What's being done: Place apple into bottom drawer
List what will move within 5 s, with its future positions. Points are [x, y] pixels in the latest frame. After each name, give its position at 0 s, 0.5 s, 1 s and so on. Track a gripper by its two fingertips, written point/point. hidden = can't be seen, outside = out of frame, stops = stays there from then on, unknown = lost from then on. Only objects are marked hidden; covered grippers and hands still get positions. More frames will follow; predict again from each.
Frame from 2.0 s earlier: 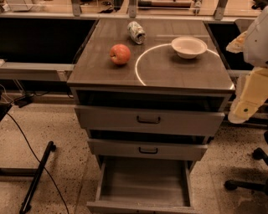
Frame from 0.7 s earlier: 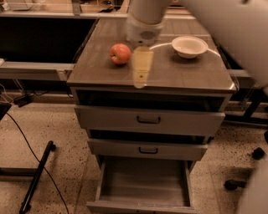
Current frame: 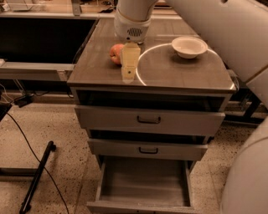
red apple: [120, 54] [120, 54] [120, 54] [120, 54] [120, 54] [120, 54] [119, 55] [127, 41] [134, 23] [136, 35] [134, 51]
robot gripper: [128, 81]/[124, 36] [135, 69]/[132, 29] [132, 62]/[131, 28] [126, 62]/[127, 31] [121, 65]/[125, 37] [117, 66]/[121, 42] [114, 63]/[115, 48] [122, 52]/[123, 33] [128, 38]/[131, 13] [129, 49]/[132, 24] [126, 64]/[130, 39]

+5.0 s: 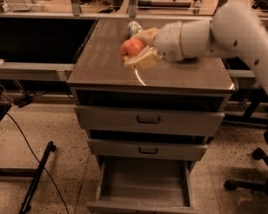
red apple: [134, 51] [128, 87] [122, 112] [125, 127] [131, 155] [134, 173] [131, 176] [132, 176] [132, 177] stops
robot gripper: [126, 64]/[130, 39] [121, 100]/[124, 75] [117, 124]/[118, 99] [119, 137]/[121, 115] [126, 165]/[128, 144] [129, 183]/[131, 163] [126, 184]/[130, 166] [126, 185]/[132, 167] [126, 185]/[133, 168] stops

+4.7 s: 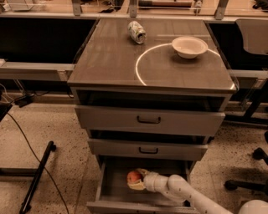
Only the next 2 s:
robot gripper: [128, 185]/[135, 170] [126, 185]/[132, 171] [125, 186]/[133, 169] [125, 188]/[136, 167] [124, 190]/[139, 164]

